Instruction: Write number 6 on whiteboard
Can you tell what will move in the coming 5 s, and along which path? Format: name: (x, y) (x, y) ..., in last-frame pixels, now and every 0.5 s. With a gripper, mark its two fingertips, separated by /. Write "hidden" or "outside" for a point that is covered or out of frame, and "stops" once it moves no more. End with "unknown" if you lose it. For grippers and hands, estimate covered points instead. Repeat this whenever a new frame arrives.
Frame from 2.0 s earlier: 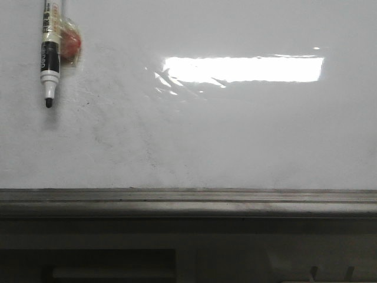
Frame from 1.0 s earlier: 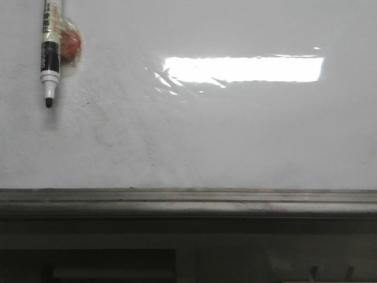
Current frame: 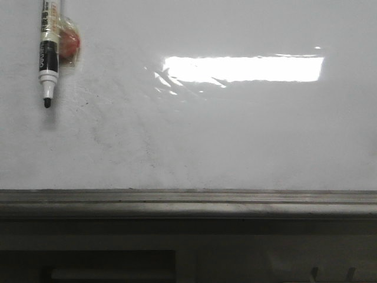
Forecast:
whiteboard marker with taped red magnet: (52, 45) (52, 45) (53, 45) (53, 44) (51, 36) (64, 35) (90, 42) (116, 48) (117, 40) (154, 30) (222, 8)
left gripper: outside outside outside (70, 58)/(52, 64) (61, 56)/(46, 57) (65, 63)/(53, 56) (82, 77)/(71, 62) (99, 90)/(88, 68) (103, 82)/(92, 60) (69, 25)/(55, 22) outside
right gripper: outside outside outside outside outside outside outside (176, 29)/(171, 0) (166, 20)/(154, 1) (202, 6)/(191, 0) outside

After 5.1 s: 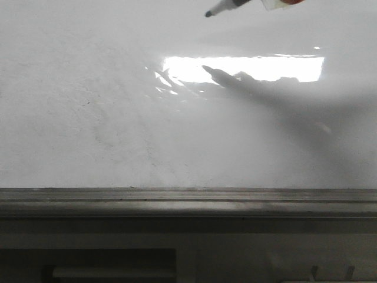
whiteboard marker with taped red magnet: (237, 3) (252, 57) (288, 51) (237, 75) (221, 46) (207, 37) (205, 36) (148, 25) (73, 27) (80, 50) (79, 50)
left gripper: outside outside outside outside (93, 24)/(76, 28) (204, 66)/(178, 66) (196, 62)/(179, 58) (144, 41)/(131, 39) (79, 37)/(68, 41) (88, 70)/(77, 74) outside
right gripper: outside (293, 38)/(279, 26) (336, 29)/(321, 19) (279, 50)/(264, 42) (276, 14)/(262, 4) (263, 3)/(252, 0) (266, 5)/(253, 0) (311, 18)/(296, 2) (372, 36)/(359, 9) (373, 40)/(361, 13) (373, 39)/(361, 12)

